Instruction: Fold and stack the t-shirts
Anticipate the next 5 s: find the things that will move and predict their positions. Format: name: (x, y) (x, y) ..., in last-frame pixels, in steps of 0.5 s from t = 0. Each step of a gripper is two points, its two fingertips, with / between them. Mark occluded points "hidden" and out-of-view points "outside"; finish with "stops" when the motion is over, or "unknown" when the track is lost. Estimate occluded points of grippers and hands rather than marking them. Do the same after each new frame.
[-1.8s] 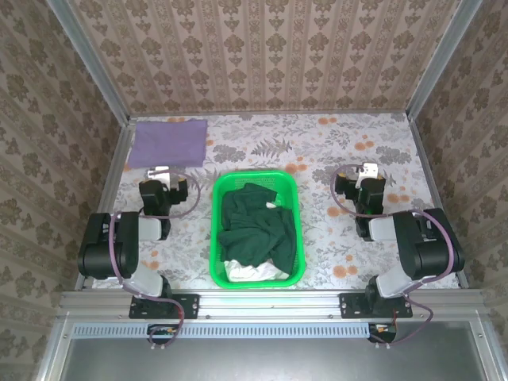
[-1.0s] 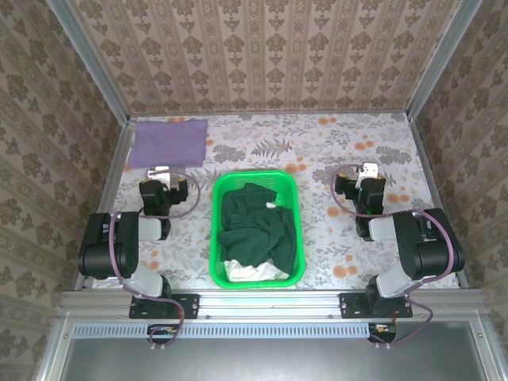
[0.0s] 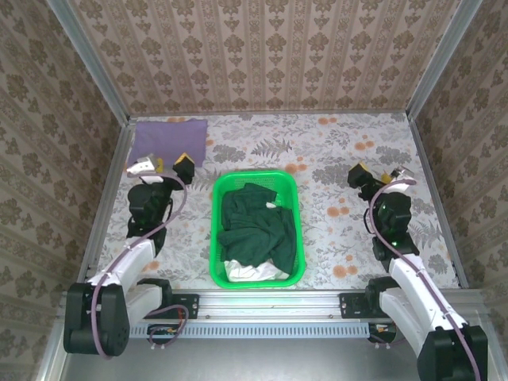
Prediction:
dark green t-shirt: (257, 228) (257, 228) (257, 228) (257, 228) (250, 214) (219, 187) (186, 188) (187, 210) (200, 217) stops
green plastic basket: (256, 229) (256, 229) (256, 229) (256, 229) (261, 223) (289, 197) (321, 172) (320, 170) (324, 169) (347, 162) (369, 155)
crumpled white t-shirt: (256, 252) (256, 252) (256, 252) (256, 252) (260, 245) (287, 216) (318, 189) (317, 187) (322, 185) (346, 176) (370, 166)
robot's left gripper: (161, 159)/(185, 154) (239, 160)/(261, 166) (267, 220)/(277, 227) (278, 213)/(278, 213) (261, 158)/(261, 158) (150, 99)/(150, 99) (119, 86)/(119, 86) (174, 92)/(174, 92) (204, 133)/(204, 133) stops
robot's right gripper: (360, 163)/(382, 174) (304, 170)/(322, 176) (297, 198)/(314, 201) (295, 202)/(309, 204) (294, 202)/(296, 202) (340, 180)/(341, 181) (361, 156)/(373, 162) (311, 149)/(330, 155) (263, 173)/(277, 174) (291, 175)/(295, 175) (334, 175)/(337, 174)

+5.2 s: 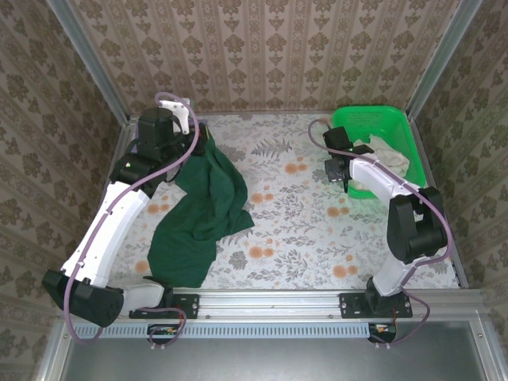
dark green t-shirt: (200, 217) (200, 217) (200, 217) (200, 217) (200, 216) (201, 215) (201, 214) (203, 215) (204, 215) (225, 188) (265, 155)
green plastic basket: (378, 152) (402, 147) (403, 142) (404, 136) stops
crumpled white t-shirt: (379, 163) (403, 157) (404, 152) (404, 147) stops
robot's left gripper: (204, 129)/(204, 129) (205, 130)/(205, 130) (202, 128)/(202, 128) (202, 126)/(202, 126) (203, 127)/(203, 127) (209, 126)/(209, 126) (220, 126)/(220, 126) (238, 124)/(238, 124) (236, 125)/(236, 125) (217, 84)/(217, 84) (188, 71)/(188, 71)
robot's right gripper: (342, 172)/(345, 172) (364, 165)/(367, 165) (369, 156)/(371, 156) (365, 153)/(371, 151) (365, 159)/(375, 156) (373, 158)/(387, 156) (322, 153)/(345, 149) (258, 206)/(272, 199) (241, 202)/(246, 200) (288, 146)/(289, 146) (356, 118)/(356, 118)

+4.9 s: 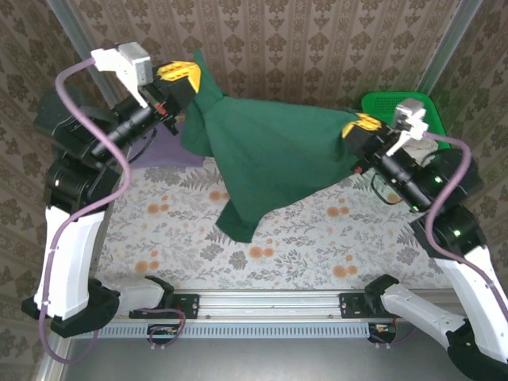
dark green t-shirt: (266, 151) (260, 170) (266, 175) (255, 205) (255, 205) (263, 204) (270, 204) (276, 206) stops
robot's left gripper: (197, 67)/(197, 67) (179, 78)/(179, 78) (207, 40)/(213, 40) (186, 131)/(206, 127) (173, 197)/(191, 189) (174, 233)/(187, 224) (219, 222)/(219, 222) (201, 207)/(219, 195) (185, 191)/(201, 180) (187, 182)/(202, 173) (188, 182)/(200, 175)
robot's right gripper: (345, 116)/(346, 116) (363, 128)/(363, 127) (326, 108)/(326, 107) (332, 138)/(350, 141) (333, 202)/(351, 209) (334, 219)/(351, 227) (337, 219)/(338, 220) (356, 227)/(358, 229) (349, 200)/(362, 212) (322, 176)/(334, 181) (322, 171)/(330, 173)

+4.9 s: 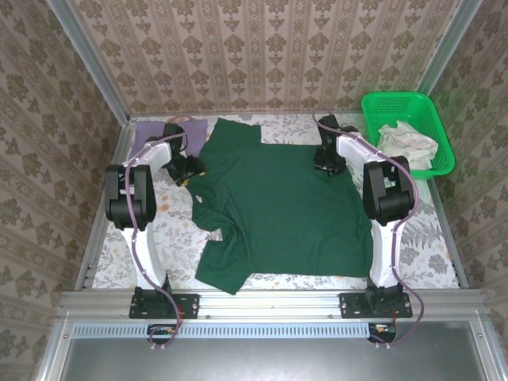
dark green t-shirt: (278, 207) (278, 207) (278, 207) (277, 204) (269, 198) stops
robot's left gripper: (188, 182)/(201, 174) (193, 175)/(198, 173) (196, 171)/(196, 171) (194, 158)/(194, 158) (182, 137)/(191, 134) (169, 162)/(186, 154) (181, 223)/(195, 215) (184, 255)/(197, 247) (189, 260)/(197, 254) (188, 261)/(194, 257) (188, 251)/(188, 251)
robot's right gripper: (321, 169)/(330, 171) (327, 173)/(329, 174) (332, 164)/(333, 164) (351, 137)/(351, 137) (352, 117)/(365, 119) (367, 109)/(388, 115) (352, 189)/(371, 196) (344, 252)/(358, 262) (341, 257)/(350, 268) (347, 264)/(349, 265) (349, 255)/(349, 255)

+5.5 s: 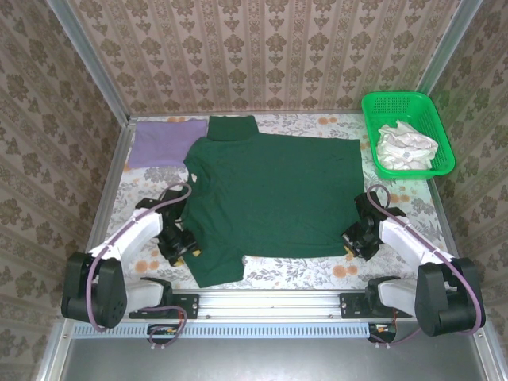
dark green t-shirt: (269, 198) (269, 197) (269, 196) (269, 188) (269, 179) (269, 176) (269, 176) (268, 177) (268, 185) (269, 202) (269, 207)
robot's left gripper: (183, 262)/(195, 255) (186, 268)/(196, 262) (191, 268)/(191, 268) (192, 233)/(192, 233) (201, 180)/(201, 180) (193, 158)/(204, 149) (199, 200)/(204, 197) (191, 206)/(196, 204) (189, 220)/(194, 217) (188, 246)/(194, 243) (183, 245)/(191, 238)
robot's right gripper: (349, 250)/(349, 250) (349, 249)/(349, 250) (348, 249)/(349, 249) (349, 229)/(349, 229) (348, 204)/(348, 204) (352, 185)/(364, 195) (330, 212)/(337, 217) (331, 217)/(340, 224) (334, 225)/(344, 233) (340, 241)/(351, 250) (338, 234)/(353, 245)

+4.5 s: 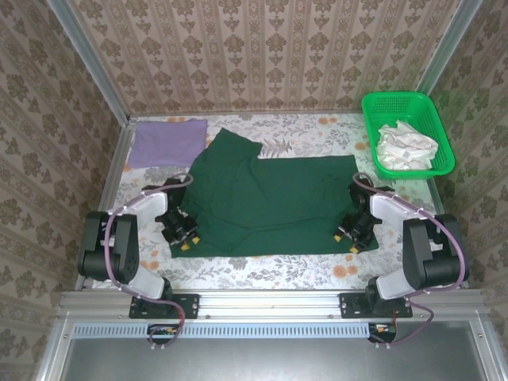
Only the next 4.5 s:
robot's left gripper: (188, 247)/(194, 243) (183, 244)/(191, 237) (187, 228)/(193, 222) (183, 234)/(186, 232) (182, 240)/(185, 238) (183, 245)/(185, 243) (183, 245)/(185, 243) (182, 245)/(184, 243) (182, 245)/(184, 243) (183, 227)/(188, 224)
robot's right gripper: (340, 241)/(351, 250) (338, 233)/(353, 244) (248, 233)/(258, 231) (222, 254)/(232, 248) (226, 258)/(235, 250) (232, 254)/(234, 253) (234, 242)/(234, 242) (242, 220)/(243, 220) (249, 210)/(254, 210) (252, 196)/(262, 198)

